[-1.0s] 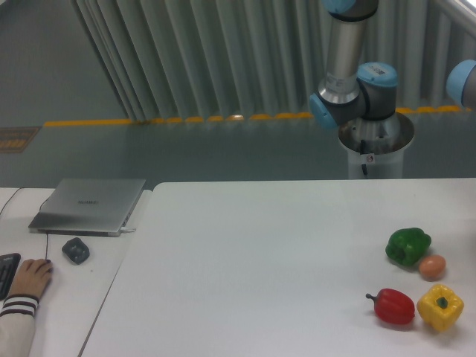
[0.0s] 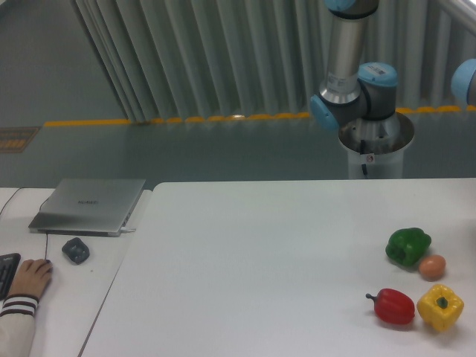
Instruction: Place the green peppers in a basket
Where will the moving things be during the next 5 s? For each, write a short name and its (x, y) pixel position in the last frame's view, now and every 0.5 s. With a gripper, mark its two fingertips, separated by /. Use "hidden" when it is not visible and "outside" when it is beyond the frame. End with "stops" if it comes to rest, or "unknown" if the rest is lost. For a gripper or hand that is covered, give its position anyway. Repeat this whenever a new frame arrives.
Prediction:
green bell pepper: (408, 246) (408, 246) (408, 246) (408, 246) (408, 246) (408, 246) (407, 247) (405, 246) (405, 240) (408, 232) hidden
gripper: outside outside/(472, 211) (450, 234)/(409, 214) (435, 245)/(397, 224) (431, 249)/(394, 227) (429, 251)/(394, 228) (428, 251)/(394, 228) (423, 253)/(390, 229) (416, 249)/(394, 234) (423, 230)/(404, 217) outside

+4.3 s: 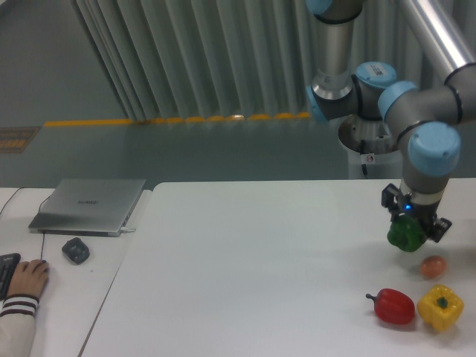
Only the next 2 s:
gripper: (416, 239)/(398, 226) outside/(463, 207) outside outside outside

